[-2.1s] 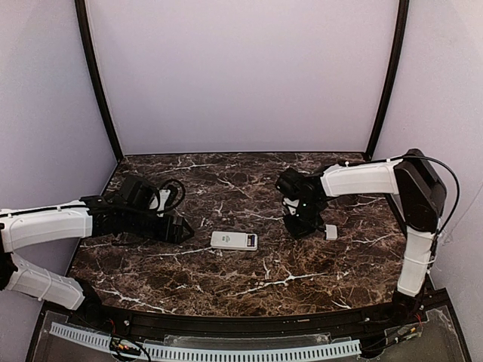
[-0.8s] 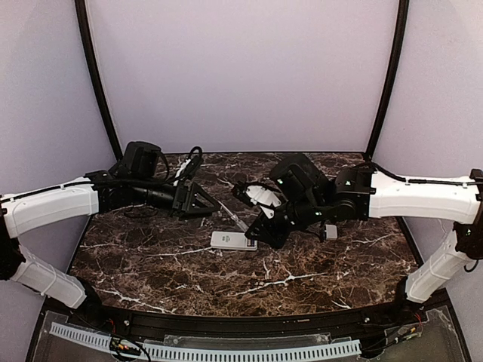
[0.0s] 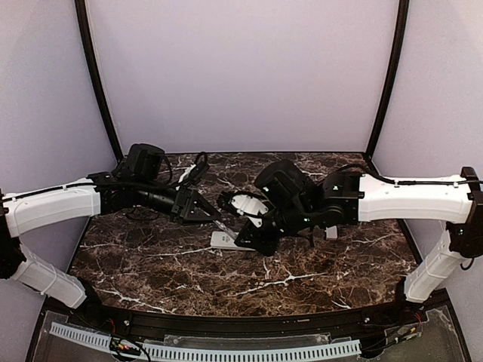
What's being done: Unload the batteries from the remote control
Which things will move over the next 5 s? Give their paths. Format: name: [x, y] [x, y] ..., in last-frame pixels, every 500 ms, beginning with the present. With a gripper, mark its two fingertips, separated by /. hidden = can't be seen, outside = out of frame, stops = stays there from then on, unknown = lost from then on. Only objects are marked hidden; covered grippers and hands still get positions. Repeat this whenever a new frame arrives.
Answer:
clear-handled screwdriver: [225, 228] [224, 228] [228, 224] [236, 208] [242, 195] [244, 192] [245, 191] [246, 191] [250, 190] [259, 196] [274, 213]
robot's left gripper: [217, 220]/[220, 217] [219, 223]/[220, 223] [221, 217]/[221, 217] [227, 201]/[228, 200] [232, 188]/[233, 187] [234, 187]/[234, 186] [234, 186]/[234, 185] [234, 186]/[234, 185] [234, 190]/[234, 186] [209, 193]/[219, 182] [190, 195]/[205, 205]
robot's right gripper: [236, 243]/[238, 239] [237, 244]/[239, 240] [236, 240]/[256, 219] [248, 202]/[263, 202] [252, 189]/[256, 197] [248, 189]/[250, 196] [242, 187]/[243, 191] [242, 191]/[243, 193] [243, 193]/[243, 194] [263, 192]/[264, 193] [279, 212]/[281, 213]

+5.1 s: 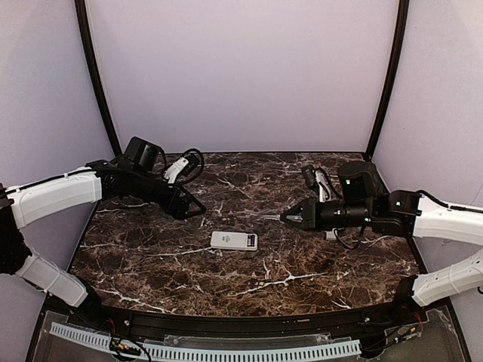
white remote control: [234, 241] [234, 241] [234, 241] [234, 241] [233, 241] [233, 244] [233, 249] [230, 248] [229, 247] [229, 247] [229, 257]
clear-handled screwdriver: [278, 218] [288, 224] [293, 227] [294, 227] [295, 226] [294, 227] [291, 231] [282, 238] [274, 238] [263, 239] [267, 239]
purple battery: [251, 241] [251, 241] [251, 241] [250, 241] [249, 241] [249, 245] [248, 251] [245, 252] [243, 251] [244, 251] [244, 261]
robot's left gripper: [191, 198]/[205, 211] [213, 223]/[216, 245] [222, 232]/[221, 254] [226, 233]/[224, 247] [222, 237]/[222, 252] [220, 232]/[219, 252] [219, 235]/[215, 255] [216, 234]/[211, 254] [215, 233]/[211, 252] [215, 233]/[211, 252] [214, 242]/[210, 262]
robot's right gripper: [282, 217]/[285, 217] [292, 226]/[295, 226] [298, 227]/[301, 227] [298, 227]/[301, 227] [299, 227]/[303, 227] [298, 224]/[301, 223] [292, 231]/[294, 229] [282, 237]/[284, 233] [275, 238]/[277, 234] [263, 238]/[264, 234] [266, 235]/[267, 231]

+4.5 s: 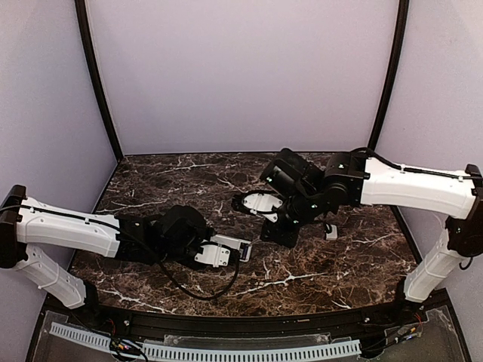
white remote control: [229, 247] [229, 258] [230, 289] [235, 291] [234, 289] [234, 289] [234, 289] [235, 288] [238, 287] [239, 283] [239, 281]
clear-handled screwdriver: [263, 239] [267, 239] [284, 249] [284, 257] [279, 258] [277, 262] [282, 265] [288, 267] [288, 269] [276, 269] [272, 271]
purple battery: [244, 251] [244, 262] [248, 292] [251, 295] [251, 296] [251, 296] [251, 296] [251, 295] [254, 293] [254, 288] [254, 285]
robot's left gripper: [215, 233]/[211, 252] [214, 244]/[211, 264] [221, 278]/[216, 296] [224, 274]/[219, 299] [207, 246]/[211, 280] [214, 263]/[211, 293] [230, 269]/[218, 295] [230, 276]/[219, 294] [231, 274]/[223, 290] [232, 270]/[223, 286] [231, 268]/[223, 285]
robot's right gripper: [263, 238]/[264, 234] [267, 236]/[268, 232] [285, 247]/[287, 243] [284, 257]/[285, 253] [280, 255]/[280, 250] [276, 259]/[276, 254] [285, 265]/[286, 261] [290, 268]/[291, 263] [290, 268]/[291, 264] [278, 268]/[279, 264] [275, 269]/[275, 265]

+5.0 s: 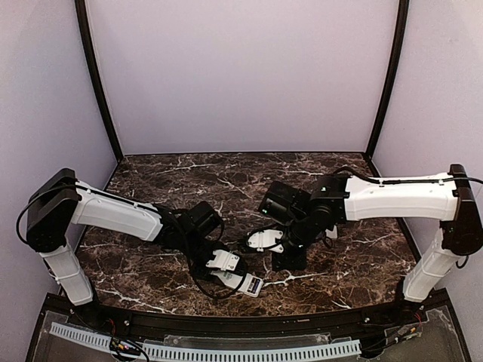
clear-handled screwdriver: [272, 271] [269, 271] [268, 270] [268, 270] [267, 270] [267, 270] [263, 269] [260, 266] [260, 262] [260, 258] [259, 254]
robot's left gripper: [231, 268]/[223, 285] [231, 268]/[223, 285] [231, 268]/[223, 285] [231, 268]/[223, 285] [231, 268]/[223, 285] [230, 269]/[222, 286] [229, 265]/[222, 282] [228, 262]/[221, 279] [228, 261]/[221, 278] [227, 259]/[220, 277] [226, 256]/[219, 273]
robot's right gripper: [275, 269]/[275, 265] [271, 269]/[271, 265] [271, 268]/[271, 264] [271, 268]/[271, 264] [271, 267]/[271, 263] [270, 269]/[270, 266] [264, 268]/[264, 264] [258, 266]/[258, 262] [259, 262]/[259, 259] [260, 259]/[260, 256] [259, 255]/[259, 253]

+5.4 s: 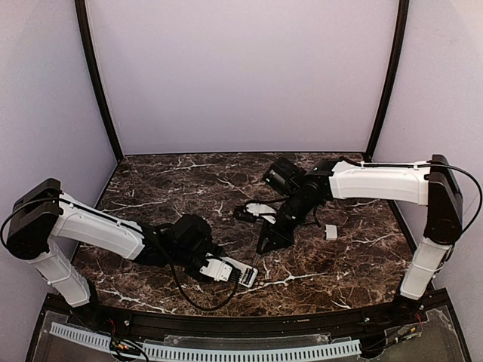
white remote control: [235, 270] [233, 267] [232, 264] [231, 261] [233, 254] [237, 242] [239, 238] [238, 240] [232, 249] [228, 264] [225, 271]
clear-handled screwdriver: [259, 252] [258, 249] [257, 246] [256, 243] [257, 247] [261, 257] [264, 253] [272, 239] [287, 224] [300, 215] [303, 216]
purple battery: [248, 276] [247, 273] [246, 270] [243, 268] [242, 275] [278, 309] [301, 329] stops
robot's left gripper: [225, 253]/[219, 271] [225, 249]/[218, 267] [224, 247]/[218, 264] [221, 244]/[216, 261] [221, 243]/[215, 260] [226, 223]/[225, 241] [226, 224]/[224, 242] [226, 229]/[225, 248] [218, 241]/[218, 260] [215, 258]/[218, 276] [212, 264]/[215, 282]
robot's right gripper: [258, 253]/[259, 251] [258, 250]/[258, 247] [257, 248]/[258, 245] [255, 245]/[256, 243] [257, 244]/[258, 243] [261, 268]/[262, 267] [263, 252]/[264, 250] [274, 234]/[275, 233] [289, 219]/[291, 217] [301, 214]/[304, 212] [305, 217]/[308, 216]

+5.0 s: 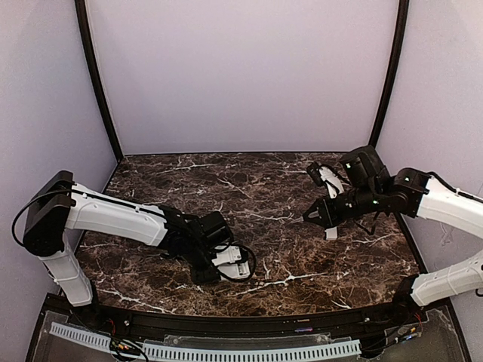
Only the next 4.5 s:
clear-handled screwdriver: [303, 216] [303, 216] [291, 213] [282, 217] [278, 218] [277, 218] [275, 219] [274, 220] [272, 221] [271, 223]
robot's left gripper: [212, 263]/[215, 282] [213, 252]/[218, 283] [222, 203]/[235, 238] [238, 206]/[244, 237] [264, 213]/[267, 231] [271, 225]/[272, 227] [271, 225]/[272, 227] [270, 226]/[270, 228] [269, 225]/[270, 231] [247, 212]/[255, 246]
robot's right gripper: [305, 216]/[308, 215] [304, 215]/[306, 214] [294, 212]/[295, 211] [283, 217]/[284, 217] [278, 217]/[279, 217] [277, 217]/[278, 217] [272, 220]/[275, 220] [270, 223]/[272, 223] [269, 224]/[270, 224] [273, 225]/[274, 224]

